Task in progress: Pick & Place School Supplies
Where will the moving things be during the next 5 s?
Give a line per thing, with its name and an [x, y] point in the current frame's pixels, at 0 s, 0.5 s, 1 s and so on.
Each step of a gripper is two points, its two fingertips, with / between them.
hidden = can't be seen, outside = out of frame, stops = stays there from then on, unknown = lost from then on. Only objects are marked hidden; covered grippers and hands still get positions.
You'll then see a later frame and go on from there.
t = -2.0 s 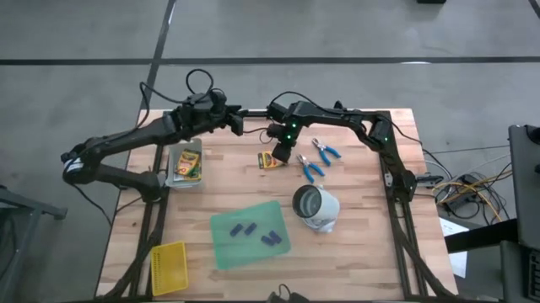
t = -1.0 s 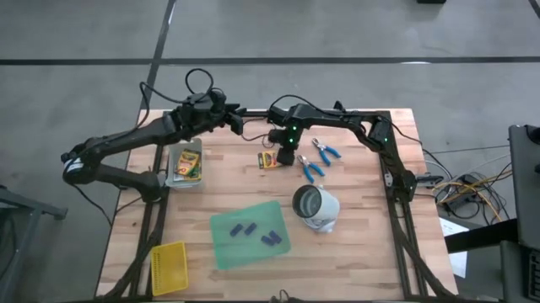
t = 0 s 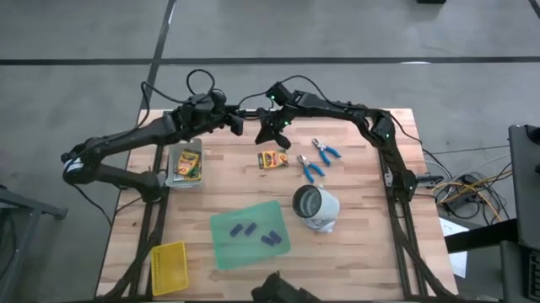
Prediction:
robot's left gripper: [237, 106]/[244, 109] [232, 100]/[239, 102] [231, 100]/[239, 102] [231, 100]/[239, 103] [230, 98]/[237, 100] [230, 98]/[237, 100] [230, 99]/[237, 102] [230, 100]/[237, 102] [229, 100]/[237, 103] [248, 134]/[253, 138] [266, 148]/[271, 152]
robot's right gripper: [256, 143]/[255, 142] [264, 149]/[264, 149] [267, 150]/[267, 150] [262, 137]/[262, 137] [274, 144]/[274, 144] [275, 151]/[275, 151] [278, 160]/[278, 160] [284, 151]/[284, 151] [283, 150]/[283, 150] [284, 129]/[284, 129] [286, 125]/[286, 125]

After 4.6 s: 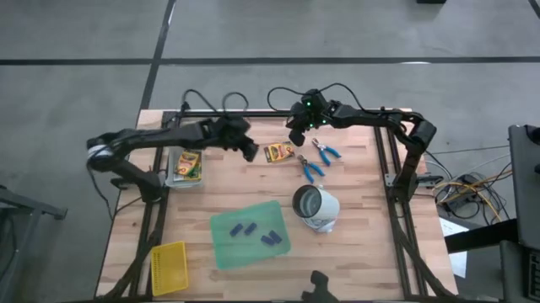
robot's left gripper: [252, 139]/[257, 144] [269, 150]/[274, 154] [267, 153]/[272, 156] [260, 143]/[265, 148] [260, 133]/[264, 139] [261, 119]/[267, 124] [262, 115]/[269, 120] [259, 117]/[266, 121] [250, 122]/[257, 126] [242, 129]/[249, 134] [244, 126]/[250, 130]
robot's right gripper: [285, 127]/[285, 127] [286, 125]/[286, 125] [287, 127]/[287, 127] [287, 126]/[287, 126] [287, 127]/[287, 127] [287, 132]/[287, 132] [285, 142]/[285, 142] [283, 141]/[283, 141] [283, 153]/[283, 153] [283, 162]/[283, 162] [279, 154]/[279, 154]

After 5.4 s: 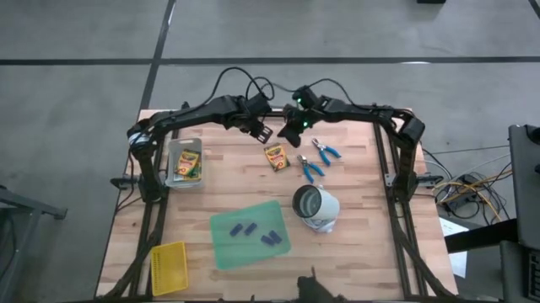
robot's left gripper: [250, 123]/[256, 127] [258, 135]/[264, 138] [266, 151]/[271, 150] [259, 153]/[263, 151] [258, 153]/[262, 150] [259, 156]/[263, 153] [262, 154]/[267, 152] stops
robot's right gripper: [277, 136]/[277, 136] [286, 130]/[286, 130] [284, 139]/[284, 139] [283, 145]/[283, 145] [285, 156]/[285, 156] stops

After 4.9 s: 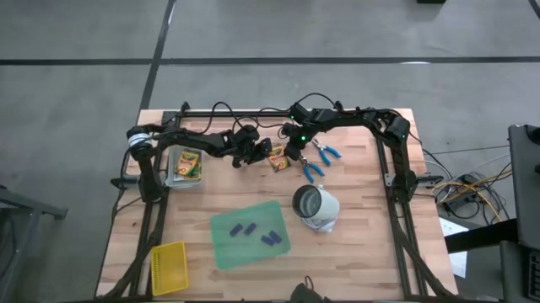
robot's left gripper: [264, 157]/[269, 154] [264, 155]/[269, 152] [264, 152]/[269, 150] [264, 152]/[269, 150] [265, 152]/[270, 150] [274, 159]/[279, 158] [274, 157]/[279, 157] [274, 157]/[279, 157] [276, 157]/[277, 157] [276, 156]/[278, 156] [278, 152]/[279, 151]
robot's right gripper: [284, 155]/[284, 155] [286, 155]/[286, 155] [286, 155]/[286, 155] [286, 155]/[286, 155] [286, 155]/[286, 155] [286, 154]/[286, 154] [286, 154]/[286, 154] [286, 154]/[286, 154] [286, 154]/[286, 154] [290, 144]/[290, 144] [296, 122]/[296, 122]

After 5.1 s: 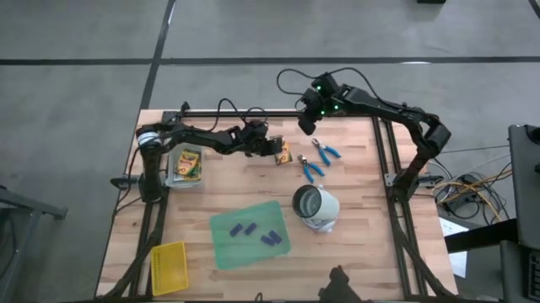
yellow crayon box: [281, 151] [268, 123] [232, 137] [196, 151] [190, 163] [192, 169] stops
robot's left gripper: [279, 149]/[280, 149] [267, 123]/[268, 123] [216, 130]/[217, 131] [183, 153]/[185, 153] [186, 165]/[189, 166] [187, 168]/[191, 168] [180, 160]/[188, 162] [177, 151]/[186, 154] [185, 145]/[194, 147] [237, 107]/[244, 111] [247, 101]/[252, 108]
robot's right gripper: [298, 119]/[298, 119] [303, 112]/[303, 112] [304, 110]/[304, 110] [304, 108]/[304, 108] [304, 111]/[304, 111] [303, 115]/[303, 115] [303, 115]/[303, 115] [303, 115]/[303, 115] [303, 115]/[303, 115] [302, 119]/[302, 119] [298, 117]/[298, 117]

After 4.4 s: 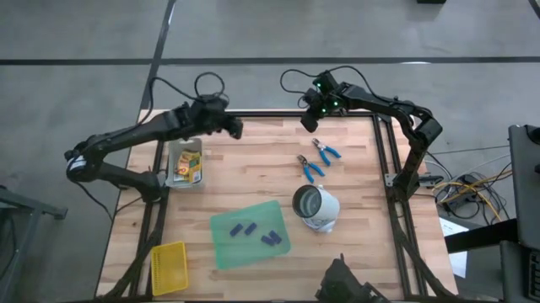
robot's left gripper: [232, 115]/[239, 119] [247, 100]/[253, 107] [243, 105]/[246, 113] [230, 121]/[231, 129] [220, 128]/[222, 136] [224, 129]/[227, 136] [226, 137]/[228, 144] stops
robot's right gripper: [301, 118]/[301, 118] [299, 116]/[299, 116] [304, 110]/[304, 110] [310, 109]/[310, 109] [309, 115]/[309, 115] [318, 122]/[318, 122] [318, 122]/[318, 122] [319, 121]/[319, 121] [319, 123]/[319, 123] [330, 123]/[330, 123] [336, 134]/[337, 133]

